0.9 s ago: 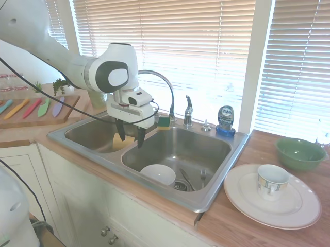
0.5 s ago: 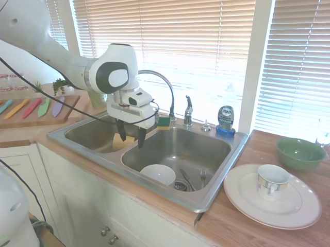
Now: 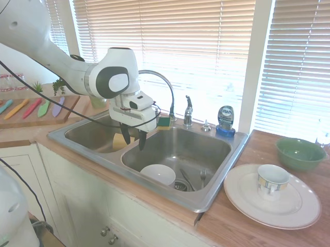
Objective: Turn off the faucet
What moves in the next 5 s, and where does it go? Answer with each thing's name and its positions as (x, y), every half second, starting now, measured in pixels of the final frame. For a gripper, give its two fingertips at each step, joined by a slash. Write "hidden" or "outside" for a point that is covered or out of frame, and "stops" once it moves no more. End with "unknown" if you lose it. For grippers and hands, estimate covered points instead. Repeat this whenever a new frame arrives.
robot gripper: (128, 144)/(141, 150) (137, 139)/(142, 143) (161, 119)/(162, 119) (177, 97)/(178, 98) (181, 98)/(183, 98) (182, 102)/(183, 102) (174, 112)/(175, 113) (176, 106)/(177, 107) (184, 96)/(186, 96) (188, 96)/(190, 96) (189, 99)/(190, 99)

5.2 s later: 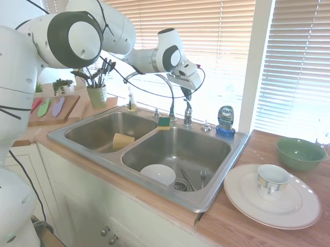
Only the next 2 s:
robot gripper: (189, 100)/(190, 101) (184, 107)/(185, 107) (172, 114)/(173, 115) (151, 129)/(153, 129) (130, 142)/(132, 142)

